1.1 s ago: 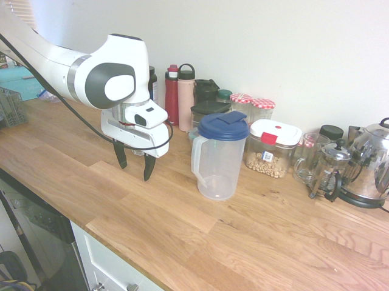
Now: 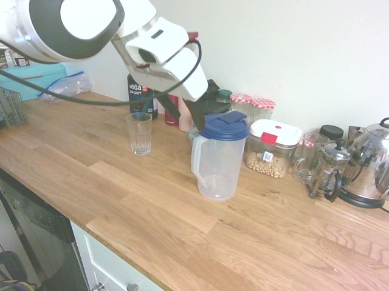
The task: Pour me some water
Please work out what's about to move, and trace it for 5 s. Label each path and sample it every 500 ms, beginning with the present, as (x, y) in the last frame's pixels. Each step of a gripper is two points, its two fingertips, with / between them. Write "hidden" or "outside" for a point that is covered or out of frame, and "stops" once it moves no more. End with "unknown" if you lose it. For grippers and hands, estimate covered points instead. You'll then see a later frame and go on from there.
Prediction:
clear plastic pitcher with blue lid: (220, 156) (220, 156) (220, 156) (220, 156) (222, 155) (220, 152) (214, 147) (179, 135) (140, 121) (146, 124) (158, 122)
gripper: (201, 124)/(178, 115) (205, 150)/(182, 138) (215, 160)/(193, 148) (216, 157)/(193, 146) (212, 154)/(199, 147) (211, 154)/(208, 153) (204, 149)/(201, 148) (173, 121)/(170, 120) (147, 107)/(144, 108) (152, 100)/(150, 101) (162, 93)/(160, 95)

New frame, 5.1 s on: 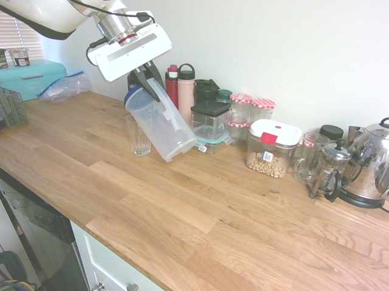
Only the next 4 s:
clear plastic pitcher with blue lid: (160, 121) (161, 123) (169, 108) (185, 99) (210, 120) (233, 137) (236, 147) (233, 155) (231, 164)
gripper: (162, 94)/(160, 96) (161, 96)/(159, 97) (163, 78)/(161, 80) (196, 75)/(194, 76) (209, 109)/(206, 109) (225, 140)/(222, 139) (221, 151)/(218, 149) (216, 164)/(214, 163) (215, 166)/(212, 164)

